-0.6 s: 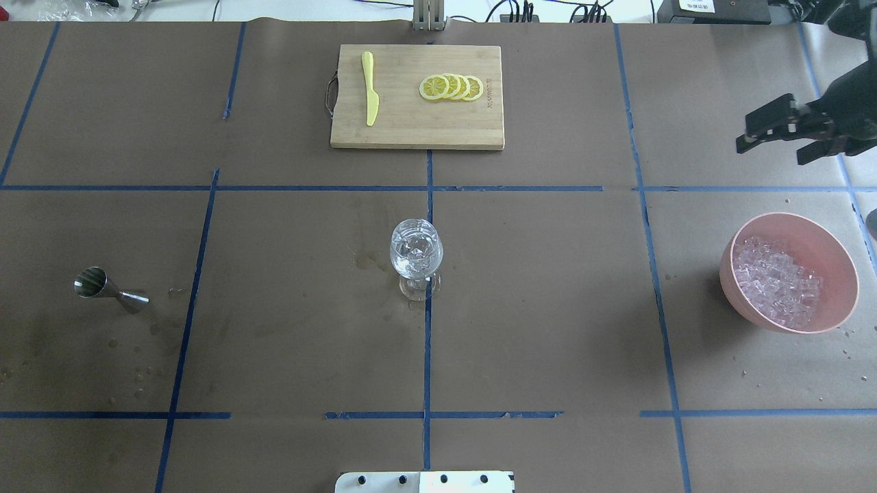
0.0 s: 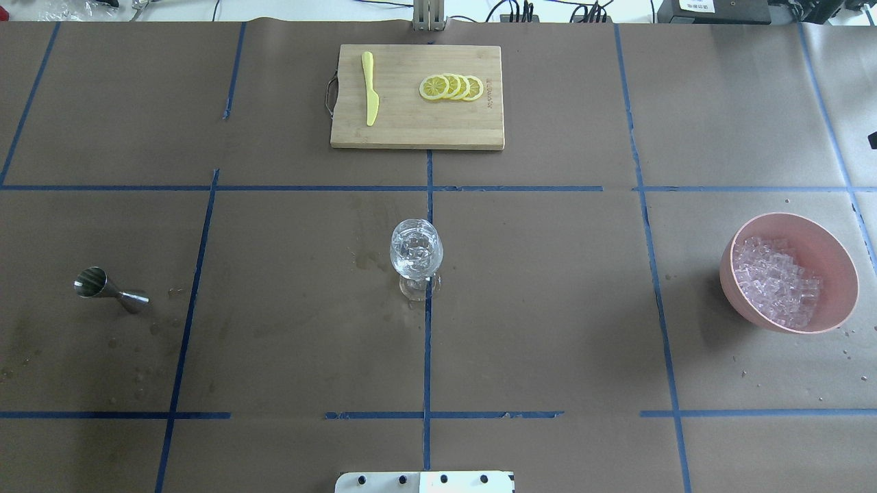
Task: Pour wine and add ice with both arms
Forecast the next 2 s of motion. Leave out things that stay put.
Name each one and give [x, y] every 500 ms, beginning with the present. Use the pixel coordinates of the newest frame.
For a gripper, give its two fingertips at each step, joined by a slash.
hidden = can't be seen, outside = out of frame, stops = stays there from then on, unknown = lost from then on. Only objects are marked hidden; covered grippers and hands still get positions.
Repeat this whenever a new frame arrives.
robot's right gripper: [870, 145]/outside outside outside outside outside

